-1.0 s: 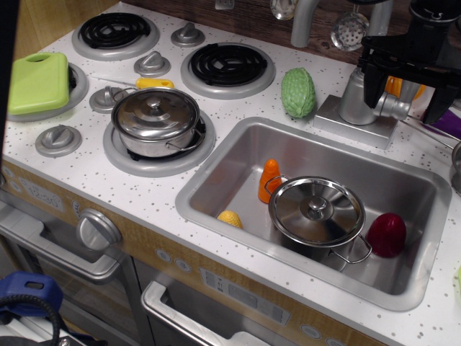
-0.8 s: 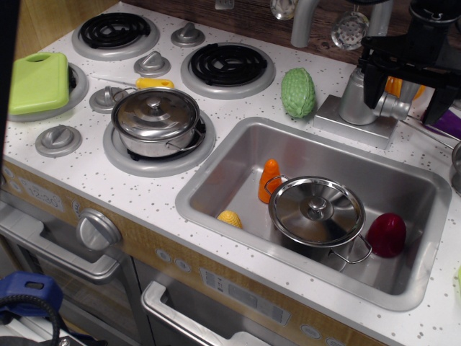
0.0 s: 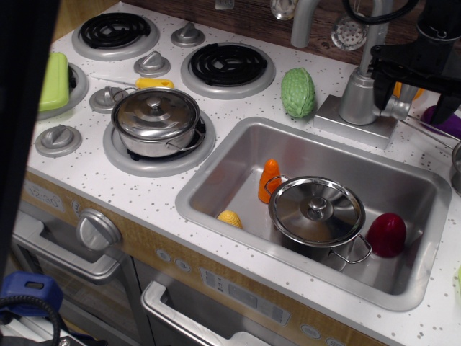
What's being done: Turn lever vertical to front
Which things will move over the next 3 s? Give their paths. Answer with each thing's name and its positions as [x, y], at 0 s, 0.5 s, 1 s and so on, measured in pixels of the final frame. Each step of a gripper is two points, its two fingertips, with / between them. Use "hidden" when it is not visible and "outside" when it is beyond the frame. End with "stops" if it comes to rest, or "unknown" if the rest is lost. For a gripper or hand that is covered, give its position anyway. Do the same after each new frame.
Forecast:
gray faucet lever: [407, 92] [407, 91] [408, 89] [409, 87] [409, 86] [406, 95] [401, 110]
black robot gripper: [380, 110]/[435, 125] [390, 96]/[441, 112] [393, 86]/[440, 104] [399, 76]/[433, 90] [401, 74]/[427, 86] [395, 91]/[421, 101] [384, 118]/[412, 125]

